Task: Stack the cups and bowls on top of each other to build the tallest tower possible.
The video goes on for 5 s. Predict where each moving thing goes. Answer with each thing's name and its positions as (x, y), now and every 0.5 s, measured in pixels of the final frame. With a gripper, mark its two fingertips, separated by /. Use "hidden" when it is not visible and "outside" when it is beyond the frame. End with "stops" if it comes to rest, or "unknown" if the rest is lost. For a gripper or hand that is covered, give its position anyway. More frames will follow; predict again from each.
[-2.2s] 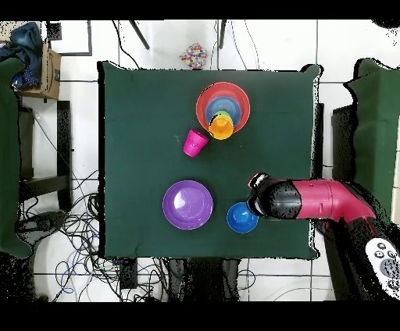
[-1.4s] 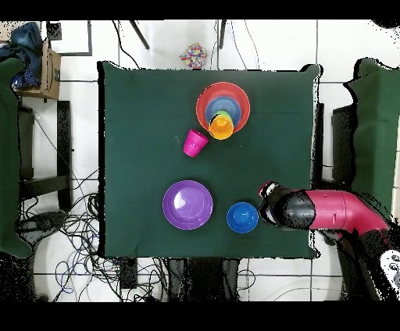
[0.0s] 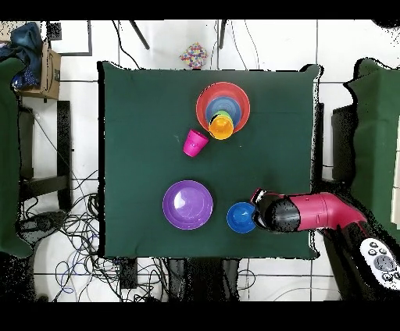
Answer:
gripper: (259, 194)/(270, 200) (259, 194)/(270, 200) (259, 193)/(270, 199) (261, 192)/(271, 198) (266, 191)/(277, 196) (268, 192)/(279, 196) (265, 194)/(276, 199) (264, 199)/(274, 204) (264, 202)/(275, 207) (267, 203)/(275, 206) (271, 205)/(271, 205)

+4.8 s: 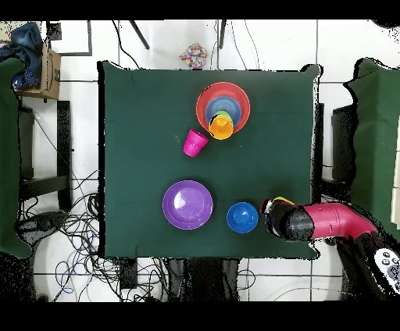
yellow cup: (282, 208) (279, 206) (275, 199) (263, 185) (245, 173) (225, 163) (226, 158) (235, 156) (230, 149) (232, 150) (238, 149)
gripper: (271, 205)/(271, 205) (270, 204)/(270, 204) (265, 196)/(265, 196) (257, 182)/(257, 182) (231, 168)/(231, 168) (209, 157)/(209, 157) (217, 153)/(217, 153) (225, 151)/(225, 151) (218, 145)/(218, 145) (220, 145)/(220, 145) (227, 145)/(227, 145)

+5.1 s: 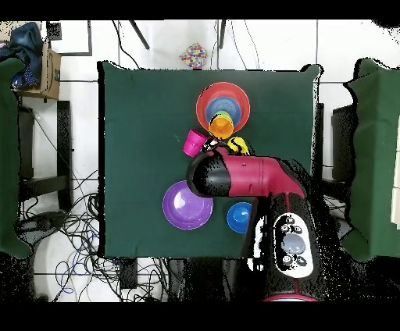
yellow cup: (239, 149) (234, 141) (227, 135) (228, 138) (229, 140) (228, 139) (226, 137) (225, 134) (224, 124) (224, 120) (222, 121)
orange cup: (221, 126) (221, 126) (221, 126) (224, 130) (226, 133) (225, 133) (225, 132) (224, 129) (223, 122) stops
gripper: (228, 144)/(228, 144) (224, 136)/(224, 136) (216, 130)/(216, 130) (218, 134)/(218, 134) (220, 137)/(220, 137) (219, 136)/(219, 136) (217, 133)/(217, 133) (216, 129)/(216, 129) (215, 118)/(215, 118) (216, 113)/(216, 113) (214, 114)/(214, 114)

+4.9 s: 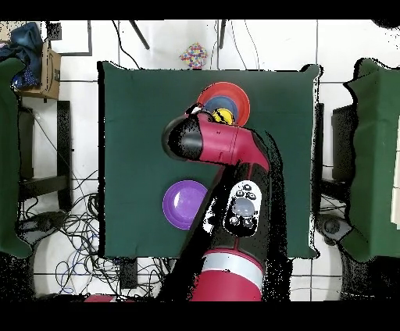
yellow cup: (223, 121) (222, 122) (221, 125) (220, 125) (220, 126) (220, 127) hidden (219, 128) stops
gripper: (214, 114)/(214, 114) (212, 114)/(216, 118) (211, 112)/(221, 120) (210, 114)/(221, 123) (203, 121)/(214, 130) (195, 119)/(205, 129) stops

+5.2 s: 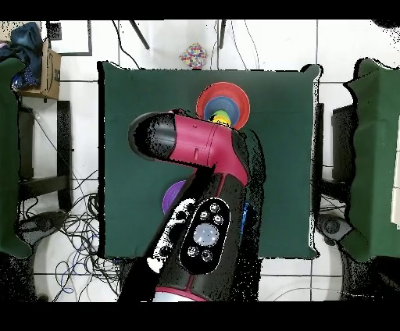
gripper: (193, 121)/(203, 131) (193, 124)/(203, 134) (190, 126)/(200, 136) (189, 127)/(199, 137) (178, 130)/(189, 140) (174, 133)/(184, 143) (174, 133)/(184, 143) (177, 133)/(187, 143) (185, 136)/(194, 145) (192, 134)/(201, 143) (198, 127)/(207, 136)

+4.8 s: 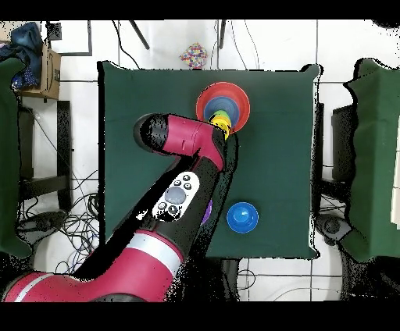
gripper: (196, 129)/(205, 138) (198, 125)/(206, 134) (198, 129)/(206, 137) (197, 130)/(205, 139) (196, 128)/(203, 136) (196, 131)/(204, 139) (195, 131)/(202, 140) (194, 135)/(200, 144) (191, 141)/(197, 150) (191, 142)/(197, 151) (197, 149)/(197, 149)

